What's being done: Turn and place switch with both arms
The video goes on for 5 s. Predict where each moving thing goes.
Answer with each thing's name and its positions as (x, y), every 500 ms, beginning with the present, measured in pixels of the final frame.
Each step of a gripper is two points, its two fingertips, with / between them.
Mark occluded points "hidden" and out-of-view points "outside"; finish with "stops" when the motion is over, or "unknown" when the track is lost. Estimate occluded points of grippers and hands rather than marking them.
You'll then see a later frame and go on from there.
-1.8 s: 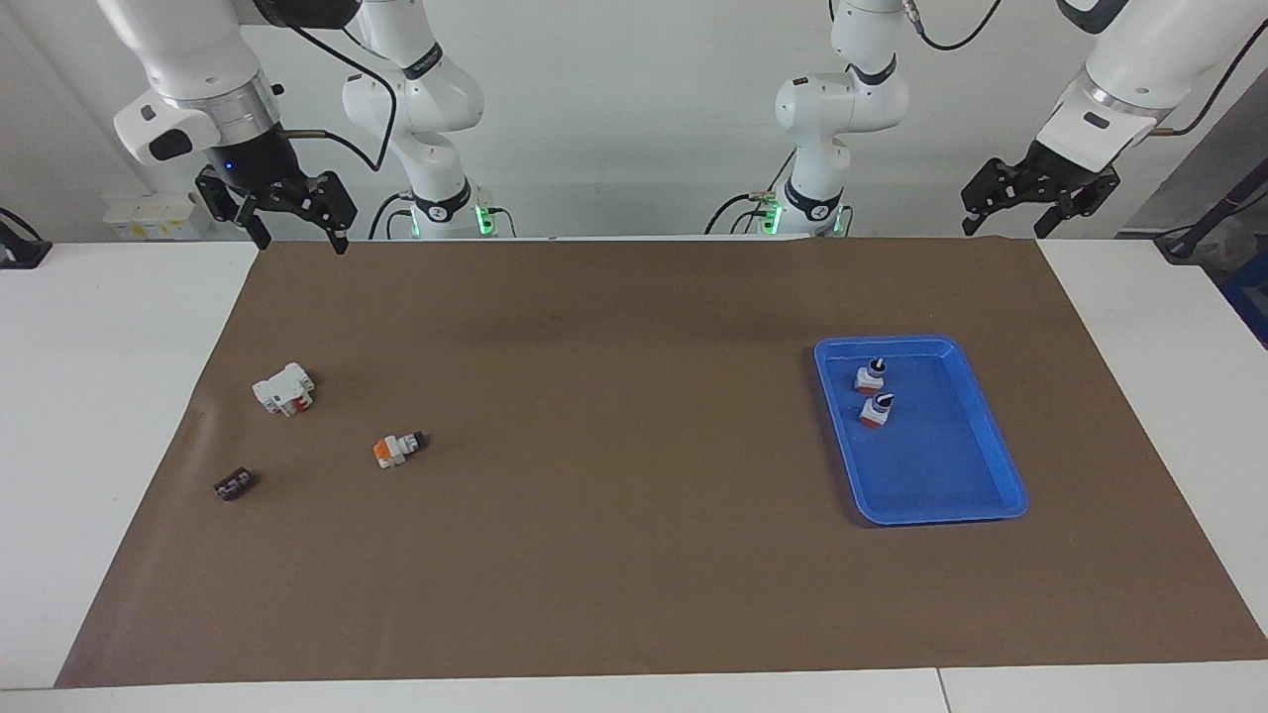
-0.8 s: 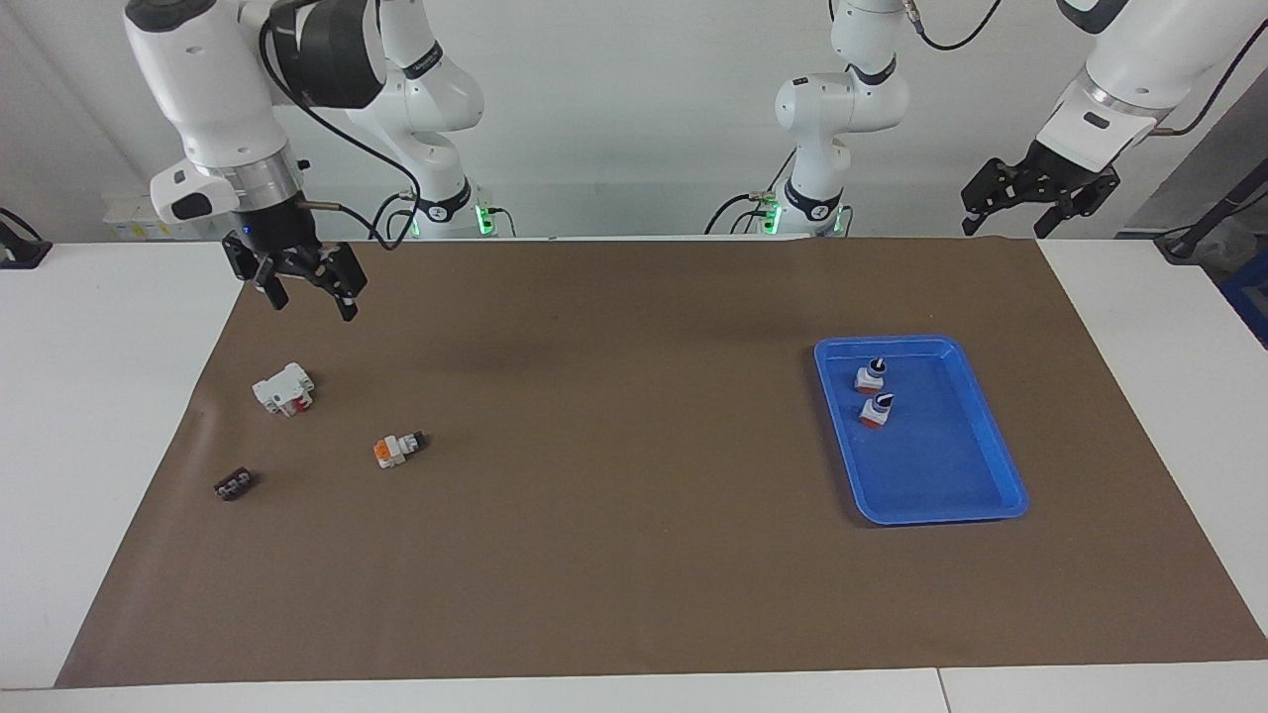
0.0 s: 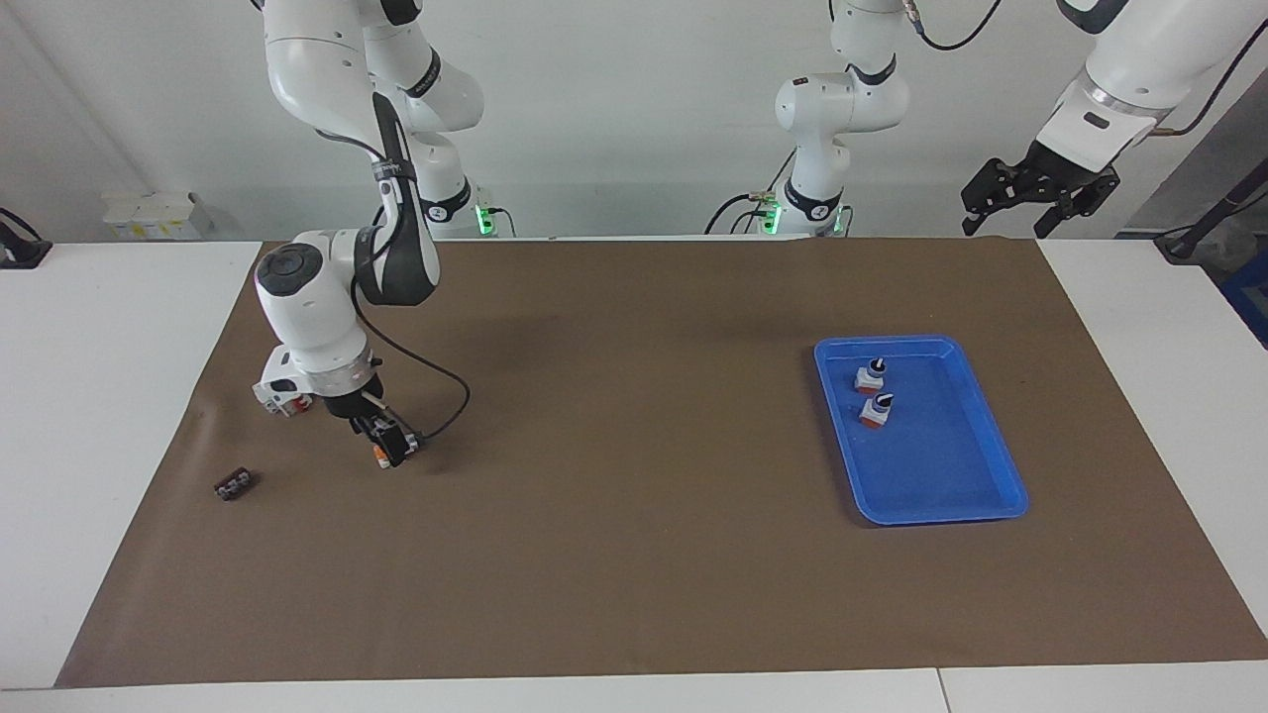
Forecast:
white and orange switch with black knob: (398, 450) (392, 448) (383, 446) (437, 413) (532, 325) (609, 269) (654, 282) (685, 299) stops
robot's left gripper: (972, 229)/(1039, 232) (972, 229)/(1039, 232) (972, 230)/(1039, 232) (971, 230)/(1039, 232) (957, 230)/(1023, 234) (886, 210)/(935, 220) (784, 219)/(811, 216) (718, 263)/(737, 258) (717, 303)/(726, 298) (706, 311)/(716, 307) (703, 308)/(707, 307)
robot's right gripper: (364, 433)/(398, 463) (378, 425)/(405, 455) (383, 441)/(396, 456) (438, 408)/(446, 427) (545, 306)/(549, 330) (614, 262)/(613, 289) (655, 278)/(655, 304) (690, 293)/(689, 319) stops

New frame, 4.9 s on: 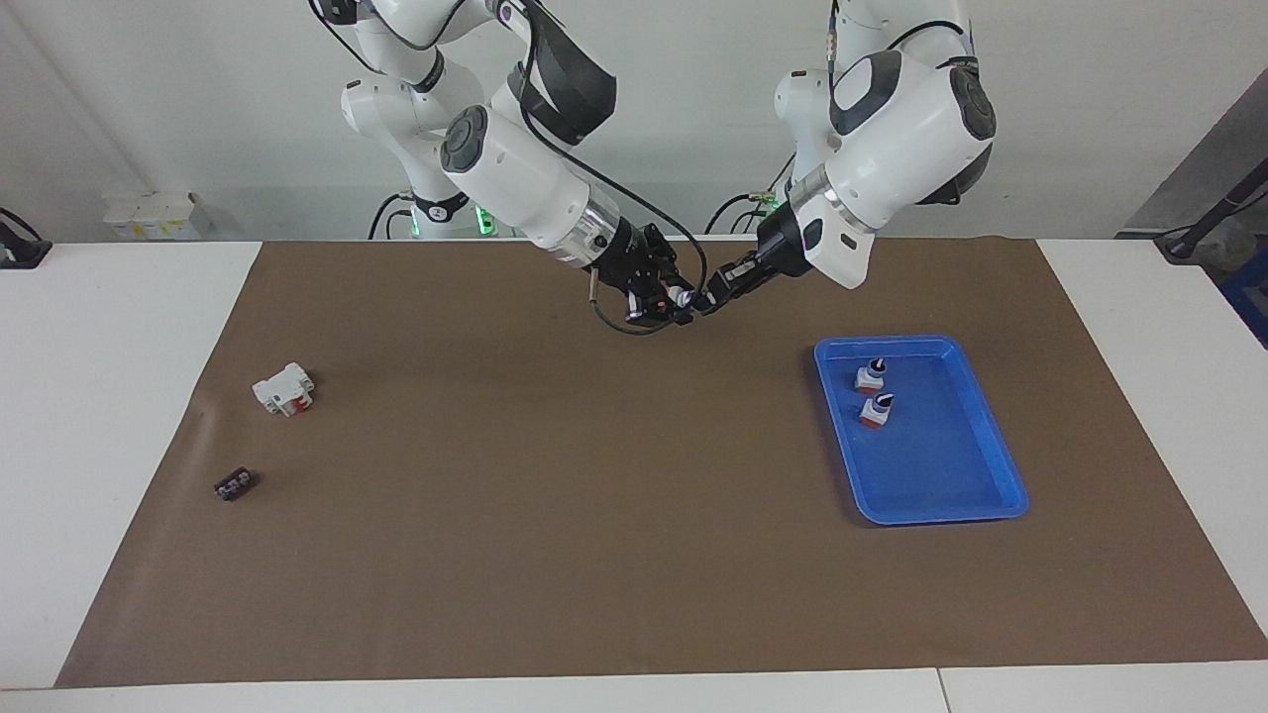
white and orange switch with black knob: (684, 299) (685, 296) (687, 295) (692, 293) (696, 291) (702, 297) (722, 312) (773, 339) (848, 389) (897, 427) (892, 440)
robot's left gripper: (702, 308)/(708, 306) (702, 304)/(707, 305) (700, 294)/(705, 299) (704, 285)/(709, 291) (714, 285)/(717, 290) (715, 285)/(719, 291) (743, 295)/(747, 300) (784, 318)/(788, 323) (867, 373)/(873, 377) (906, 416)/(911, 419) (902, 423)/(906, 428)
robot's right gripper: (689, 294)/(688, 320) (691, 293)/(690, 318) (695, 291)/(695, 317) (700, 287)/(700, 312) (701, 288)/(701, 313) (701, 288)/(701, 313) (680, 271)/(681, 316) (581, 262)/(600, 305) (477, 284)/(526, 307) (332, 291)/(397, 301) (286, 259)/(355, 268)

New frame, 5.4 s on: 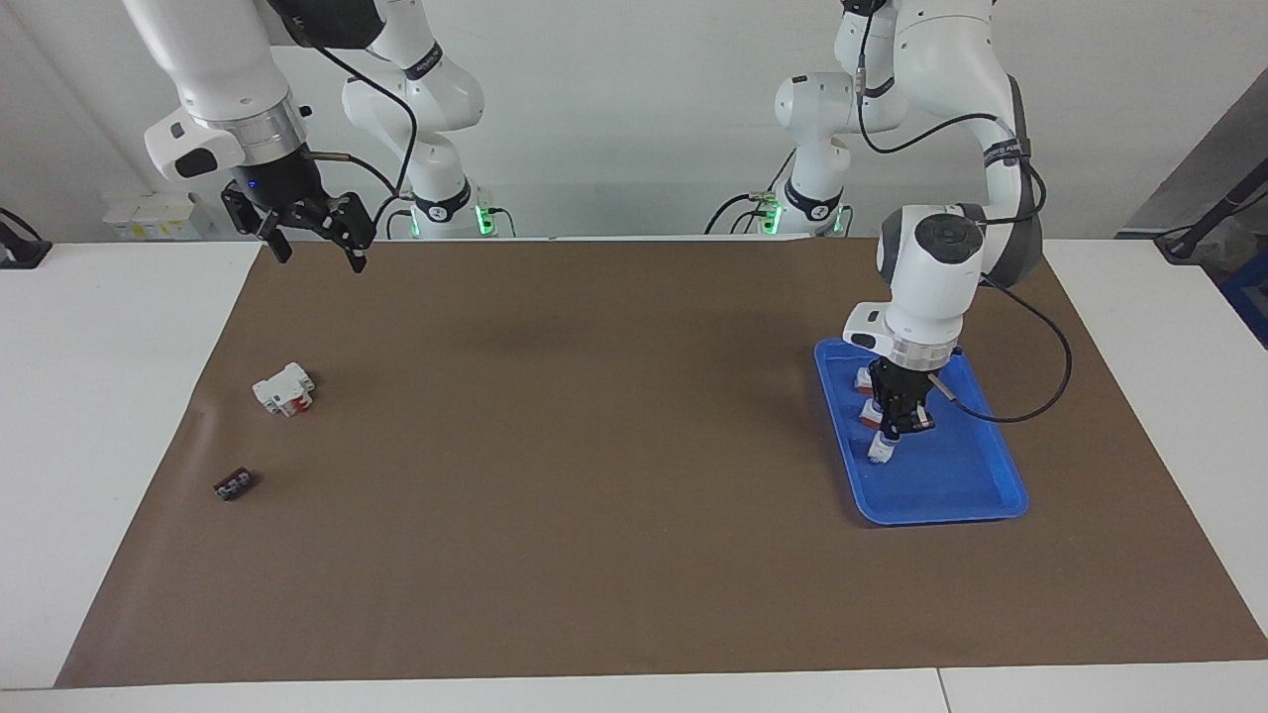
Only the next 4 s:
robot's left gripper: (888, 432)/(891, 437) (884, 428)/(892, 439) (887, 379)/(923, 414) (895, 326)/(951, 354) (900, 319)/(965, 327) (931, 267)/(1003, 273) (982, 245)/(1054, 248) stops

